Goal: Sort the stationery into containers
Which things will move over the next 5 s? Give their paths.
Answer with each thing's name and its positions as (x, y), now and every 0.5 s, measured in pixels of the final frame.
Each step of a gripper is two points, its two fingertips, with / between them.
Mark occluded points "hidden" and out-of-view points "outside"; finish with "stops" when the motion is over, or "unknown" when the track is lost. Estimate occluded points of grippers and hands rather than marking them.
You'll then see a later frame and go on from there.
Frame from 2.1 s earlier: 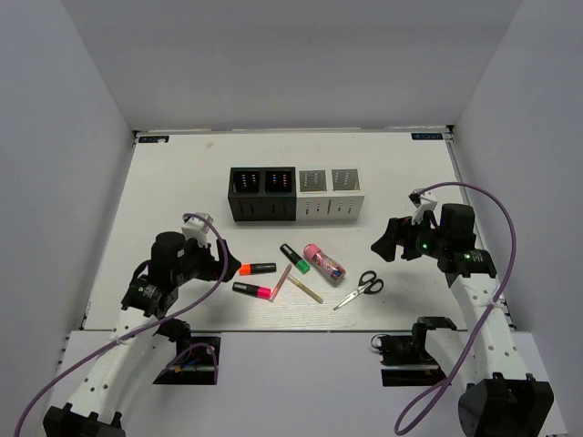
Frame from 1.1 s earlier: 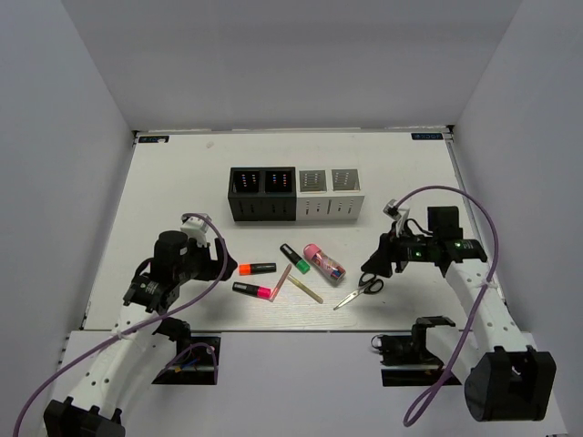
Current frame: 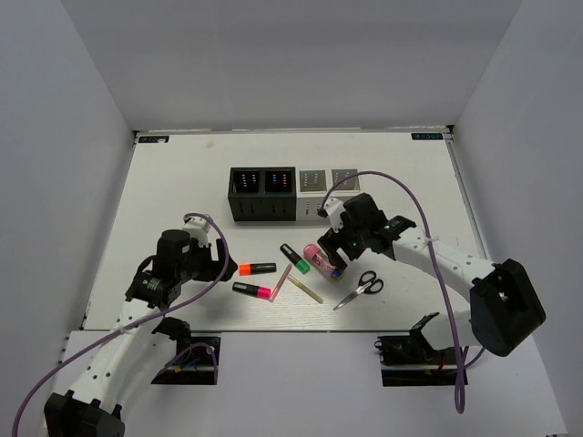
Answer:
pink-capped clear tube: (324, 262) (326, 261) (326, 260) (327, 260) (330, 235) hidden hidden hidden hidden hidden hidden
robot's right gripper: (331, 261)/(348, 242) (328, 275)/(344, 257) (326, 274)/(337, 260) (330, 273)/(339, 261) (334, 248)/(341, 234) (347, 204)/(351, 186) (357, 178)/(358, 161) (367, 173)/(365, 156) (367, 181)/(364, 165) (362, 182)/(358, 166) (362, 184)/(357, 162)

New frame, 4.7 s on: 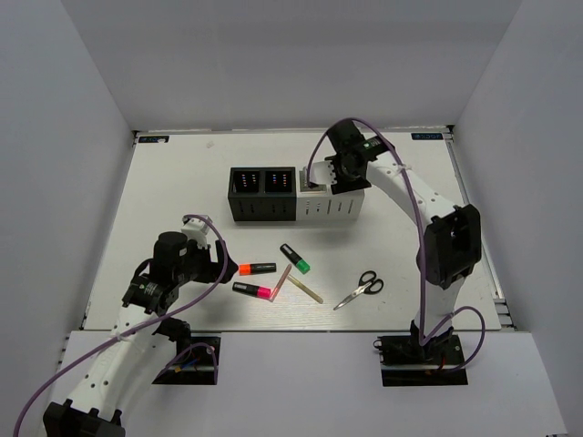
orange-capped highlighter: (258, 269) (258, 269) (258, 269) (258, 269) (258, 269) (258, 269) (257, 266) (259, 245) (255, 201) hidden hidden
robot's left gripper: (212, 263)/(236, 266) (213, 263)/(236, 266) (231, 258)/(251, 263) (255, 272)/(258, 277) (256, 254)/(264, 271) (254, 257)/(262, 273) (258, 261)/(264, 271) (261, 255)/(265, 261) (259, 189)/(267, 193) (244, 157)/(253, 159) (237, 160)/(246, 161)
robot's right gripper: (361, 182)/(357, 166) (361, 180)/(358, 166) (346, 224)/(346, 224) (343, 281)/(343, 281) (343, 278)/(343, 278) (344, 277)/(344, 277) (345, 278)/(345, 278) (345, 283)/(346, 273) (346, 278)/(346, 278) stops

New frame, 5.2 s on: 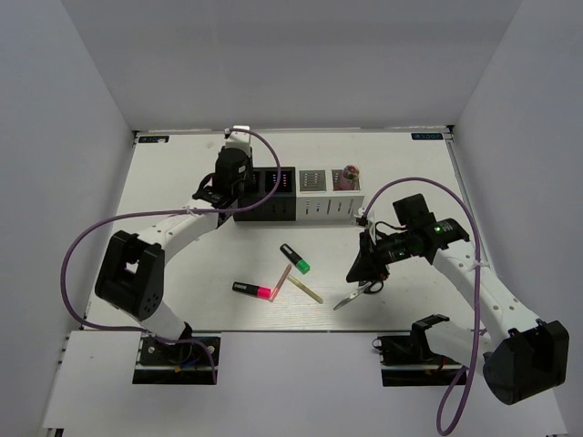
pink-capped highlighter: (251, 290) (251, 290) (251, 290) (251, 290) (251, 291) (251, 299) (260, 241) hidden hidden hidden (250, 184)
robot's left gripper: (238, 163)/(247, 164) (244, 167)/(244, 167) (219, 246)/(231, 238) (228, 291)/(238, 280) (232, 298)/(245, 284) (240, 295)/(245, 289) (251, 232)/(258, 228) (235, 152)/(244, 151) (232, 155)/(240, 154) (234, 157)/(242, 156) (232, 165)/(249, 162)
robot's right gripper: (346, 278)/(346, 278) (346, 279)/(346, 279) (353, 266)/(362, 257) (362, 253)/(365, 252) (362, 253)/(365, 251) (362, 253)/(366, 250) (359, 255)/(359, 255) stops

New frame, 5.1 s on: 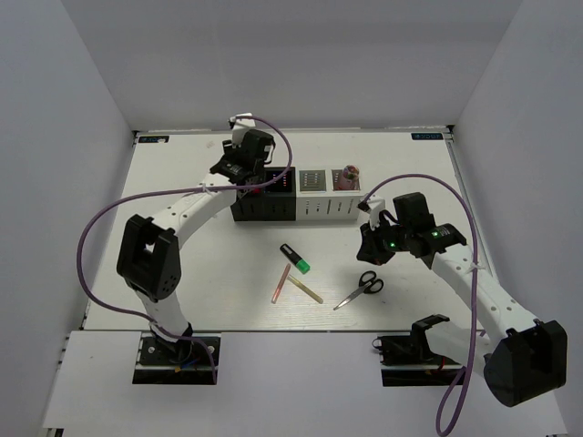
green-capped highlighter: (294, 258) (294, 258) (294, 258) (294, 258) (289, 260) (284, 263) (282, 264) (279, 265) (278, 263) hidden hidden
slim yellow pen: (305, 290) (305, 290) (305, 290) (305, 290) (305, 290) (305, 291) (310, 285) (314, 280) (316, 276) (314, 278) (312, 280)
robot's left gripper: (236, 165)/(249, 162) (262, 217)/(281, 216) (277, 251)/(295, 249) (283, 257)/(300, 253) (283, 257)/(292, 255) (273, 265)/(288, 261) (278, 265)/(282, 264) (274, 264)/(278, 264) (274, 258)/(278, 258) (253, 179)/(257, 179) (235, 147)/(239, 146)
robot's right gripper: (357, 256)/(358, 256) (362, 255)/(362, 254) (368, 251)/(368, 251) (368, 251)/(368, 251) (367, 250)/(367, 250) (366, 251)/(366, 251) (366, 251)/(366, 251) (366, 251)/(366, 251) stops

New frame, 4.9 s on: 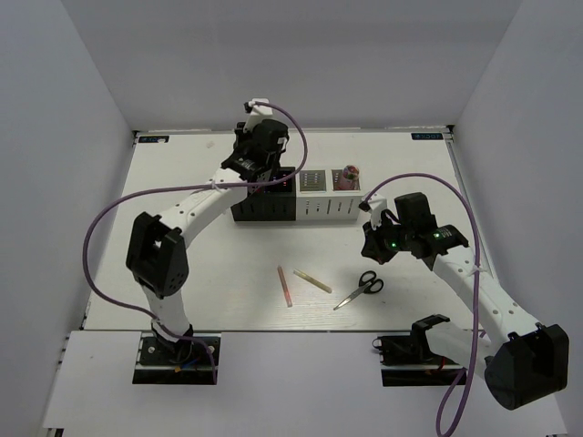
robot's left gripper: (236, 145)/(240, 145) (236, 153)/(240, 152) (239, 162)/(243, 161) (239, 166)/(244, 165) (236, 167)/(246, 165) (244, 163)/(244, 163) (214, 265)/(237, 266) (198, 275)/(222, 275) stops
robot's right gripper: (362, 253)/(362, 253) (362, 253)/(362, 253) (361, 253)/(361, 253) (361, 253)/(361, 253) (361, 254)/(361, 253) (359, 258)/(359, 258) (324, 269)/(328, 261) (304, 276)/(307, 268) (302, 277)/(305, 268) (304, 277)/(306, 270) (306, 274)/(307, 273)

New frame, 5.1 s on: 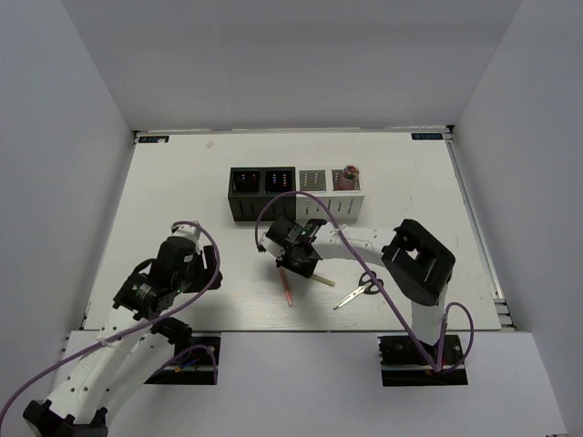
slim yellow pen: (314, 277) (312, 244) (317, 206) hidden (273, 168) (277, 180) hidden hidden hidden hidden hidden
slim pink pen: (285, 286) (285, 286) (285, 286) (285, 286) (285, 286) (285, 286) (285, 286) (285, 286) (285, 286) (287, 277) (284, 208)
robot's left gripper: (197, 277)/(220, 275) (217, 278)/(228, 277) (241, 277)/(250, 276) (244, 273)/(254, 273) (242, 275)/(253, 274) (245, 277)/(257, 277) (265, 270)/(271, 270) (273, 266)/(283, 264) (276, 274)/(285, 272) (284, 269)/(284, 269) (291, 186)/(291, 186)
robot's right gripper: (306, 273)/(306, 272) (303, 239)/(303, 237) (309, 176)/(310, 175) (279, 155)/(280, 154) (266, 160)/(267, 159) (267, 169)/(271, 163) (307, 158)/(307, 158) (356, 238)/(359, 235) (359, 239)/(363, 237) (355, 243)/(369, 233) (355, 246)/(364, 239)

